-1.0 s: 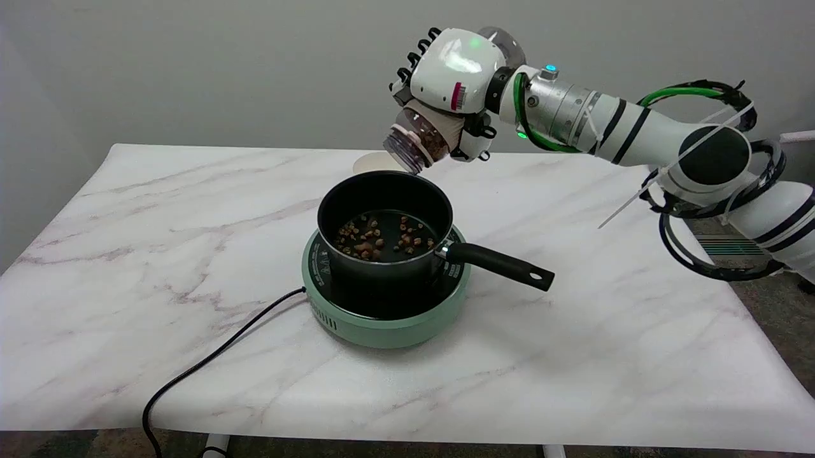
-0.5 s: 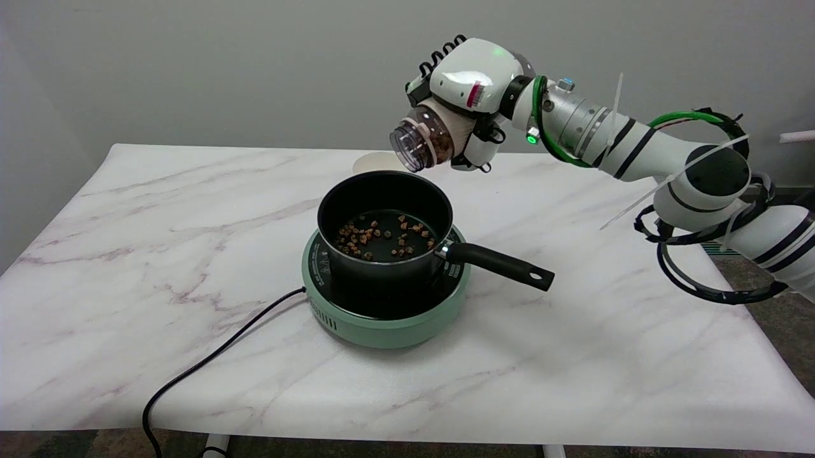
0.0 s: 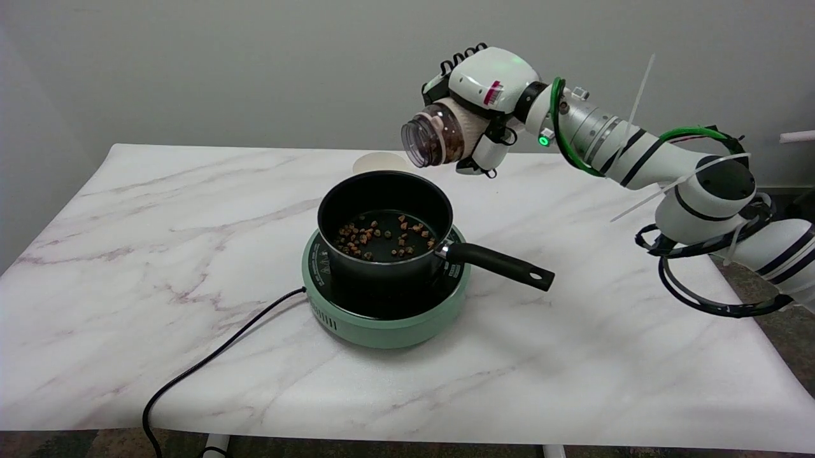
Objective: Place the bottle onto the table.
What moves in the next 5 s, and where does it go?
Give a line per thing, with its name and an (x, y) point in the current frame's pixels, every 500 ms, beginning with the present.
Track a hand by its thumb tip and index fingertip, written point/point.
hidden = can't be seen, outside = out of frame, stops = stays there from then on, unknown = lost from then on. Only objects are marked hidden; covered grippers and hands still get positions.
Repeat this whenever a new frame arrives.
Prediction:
clear bottle with pink band: (474, 121) (494, 120) (528, 112) (562, 108) (585, 121) (607, 135) (608, 154) (609, 173) (604, 178) (604, 183) (609, 190)
white and black robot hand: (461, 168)/(430, 100) (472, 162)/(457, 92) (497, 149)/(494, 84) (525, 139)/(534, 89) (548, 141)/(558, 103) (572, 142)/(582, 117) (574, 158)/(587, 134) (577, 173)/(592, 151) (573, 175)/(590, 155) (573, 179)/(591, 160) (577, 186)/(598, 165)

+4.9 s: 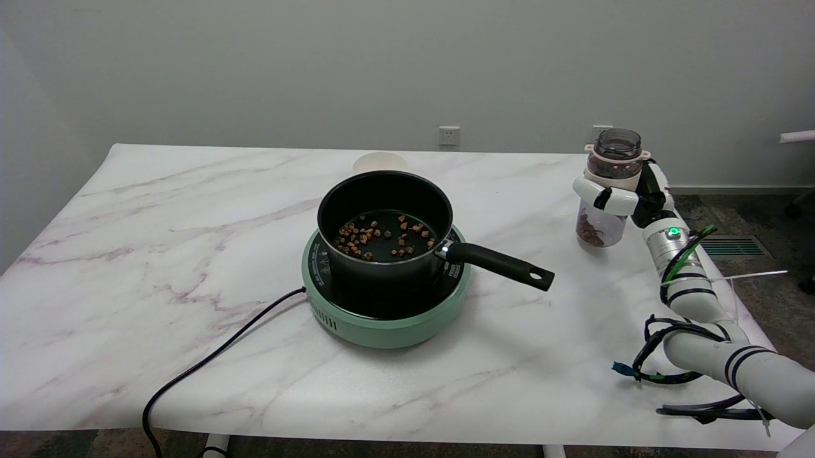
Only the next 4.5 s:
clear bottle with pink band: (609, 188) (611, 195) (613, 202) (615, 207) (618, 208) stops
white and black robot hand: (577, 184)/(597, 164) (579, 192)/(600, 170) (583, 202)/(605, 176) (589, 214)/(611, 179) (593, 222)/(618, 180) (604, 230)/(628, 181) (620, 237)/(637, 179) (635, 244)/(646, 178) (651, 244)/(666, 179) (695, 248)/(722, 186)

